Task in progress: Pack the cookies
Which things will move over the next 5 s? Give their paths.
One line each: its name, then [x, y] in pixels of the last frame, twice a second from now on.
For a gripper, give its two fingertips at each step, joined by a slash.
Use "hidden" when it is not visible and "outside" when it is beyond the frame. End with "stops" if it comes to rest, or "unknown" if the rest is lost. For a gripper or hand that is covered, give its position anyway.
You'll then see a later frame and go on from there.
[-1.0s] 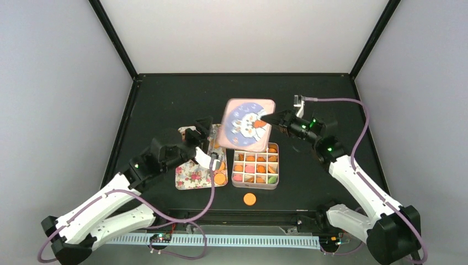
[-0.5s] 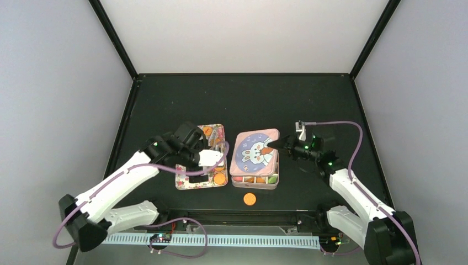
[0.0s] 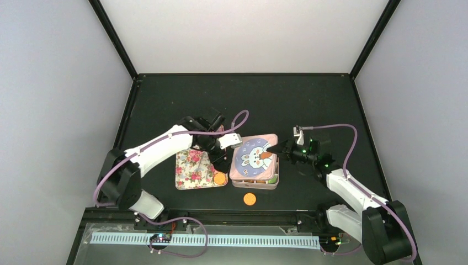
robot's left gripper: [226, 150]/[232, 168] [231, 151]/[238, 165] [233, 150]/[240, 163] [236, 145]/[244, 158] [232, 143]/[239, 159] [224, 153]/[229, 168] [230, 151]/[235, 166] [233, 148]/[239, 162] [228, 140]/[233, 161] [253, 160]/[250, 184] [261, 167]/[257, 191]
robot's right gripper: [269, 144]/[270, 145] [271, 148]/[273, 151] [274, 147]/[281, 150] [272, 153]/[284, 155] [274, 151]/[281, 152] [272, 151]/[285, 153] [271, 151]/[283, 154] [272, 153]/[282, 155] [271, 145]/[281, 146] [270, 132]/[282, 133] [258, 122]/[269, 122]

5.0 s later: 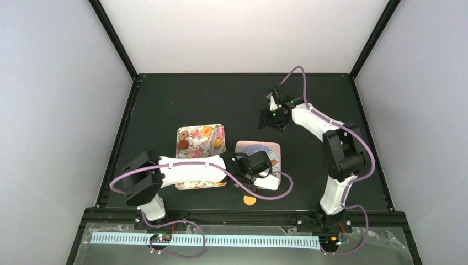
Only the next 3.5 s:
robot's left gripper: [261, 167]/[257, 191] [264, 160]/[261, 182] [262, 158]/[259, 180] [260, 155]/[259, 177] [253, 149]/[253, 173] [245, 129]/[250, 147] [240, 123]/[248, 141] [163, 95]/[184, 108]
robot's right gripper: [258, 122]/[269, 122] [255, 132]/[263, 131] [254, 131]/[261, 130] [258, 110]/[274, 109] [267, 132]/[276, 132] [272, 134]/[276, 135] [269, 129]/[283, 131] [298, 117]/[322, 120]

